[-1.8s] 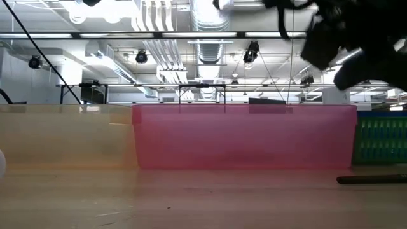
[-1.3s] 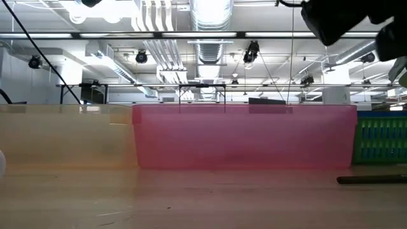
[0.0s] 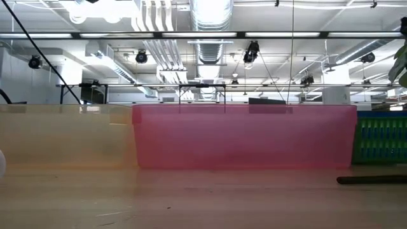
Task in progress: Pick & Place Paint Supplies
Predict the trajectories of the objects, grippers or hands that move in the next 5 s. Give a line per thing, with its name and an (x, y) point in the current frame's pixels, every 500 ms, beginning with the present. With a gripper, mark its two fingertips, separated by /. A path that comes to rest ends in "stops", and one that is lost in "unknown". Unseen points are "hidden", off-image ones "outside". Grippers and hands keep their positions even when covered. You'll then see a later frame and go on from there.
black-handled paintbrush: (391, 179) (387, 176) (382, 176) (377, 177) (373, 177) (359, 172) hidden (186, 2) (113, 38) (69, 44) (71, 55)
robot's right gripper: outside outside outside outside outside outside outside (238, 2)/(238, 2) (163, 49)/(163, 49) (130, 71)/(130, 71) (119, 65)/(121, 67)

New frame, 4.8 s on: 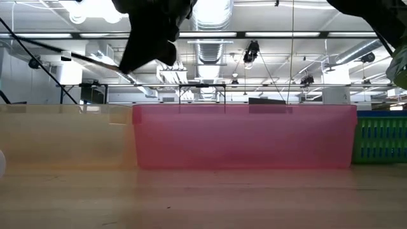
robot's right gripper: (126, 69)/(126, 69) (129, 60)/(135, 69) (232, 70)/(236, 73) (307, 108)/(309, 108) (331, 133)/(331, 130) (324, 143)/(325, 141) (335, 149)/(335, 148) (327, 140)/(328, 140) (329, 151)/(330, 150) (330, 153)/(331, 153) (321, 124)/(321, 124)

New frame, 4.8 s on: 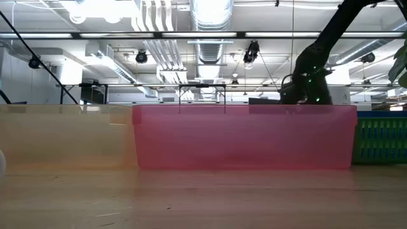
black paintbrush with silver ferrule: hidden (257, 59) (169, 51) (82, 44) (60, 66) hidden hidden hidden hidden hidden hidden
robot's left gripper: outside outside outside outside outside outside (124, 2)/outside (145, 68)/(151, 65) (128, 119)/(137, 118) (131, 136)/(139, 134) (130, 145)/(138, 143)
robot's right gripper: (333, 149)/(333, 149) (281, 75)/(281, 75) (170, 41)/(170, 41) (84, 51)/(84, 51) (82, 102)/(82, 102) (79, 63)/(91, 82) outside/(178, 12) outside/(217, 8) outside/(239, 9) outside/(243, 7) outside/(246, 10)

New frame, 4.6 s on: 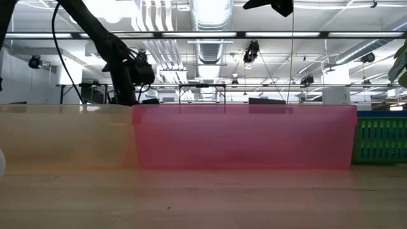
black paintbrush with brown bristles: hidden hidden hidden hidden hidden (110, 96) (69, 87) (65, 86) hidden hidden hidden
robot's left gripper: (132, 136)/(139, 134) (131, 148)/(139, 146) (133, 151)/(134, 151) (139, 145)/(139, 145) (151, 126)/(151, 126) (140, 95)/(140, 95) (107, 88)/(107, 88) (104, 88)/(103, 85) (105, 93)/(101, 78) (123, 81)/(117, 68) (185, 53)/(186, 50)

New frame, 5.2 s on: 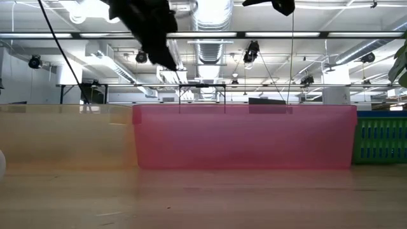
robot's left gripper: (177, 70)/(176, 65) (167, 103)/(161, 99) (161, 126)/(155, 124) (159, 140)/(153, 140) (161, 143)/(156, 143) (164, 138)/(159, 139) (162, 149)/(157, 150) (171, 149)/(166, 150) (164, 144)/(161, 143) (138, 114)/(133, 113) (91, 108)/(86, 106)
robot's right gripper: outside/(243, 5) outside/(243, 5) outside/(243, 5) outside/(243, 5) outside/(245, 6) outside/(245, 8) outside/(247, 13) stops

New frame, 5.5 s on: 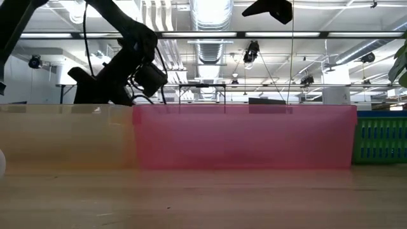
red paint tube: hidden hidden hidden hidden hidden hidden hidden hidden (160, 58) (162, 1) hidden
robot's left gripper: (79, 116)/(74, 115) (79, 118)/(72, 116) (94, 114)/(84, 113) (107, 115)/(126, 115) (84, 133)/(103, 128) (72, 134)/(94, 131) (71, 148)/(92, 145) (104, 141)/(113, 139) (164, 61)/(167, 49) outside outside
robot's right gripper: (237, 0)/(243, 15) (237, 0)/(242, 15) (238, 1)/(243, 16) (240, 8)/(245, 23) (240, 7)/(245, 21) (241, 7)/(245, 22) (241, 8)/(245, 23) (241, 10)/(246, 24) outside outside outside

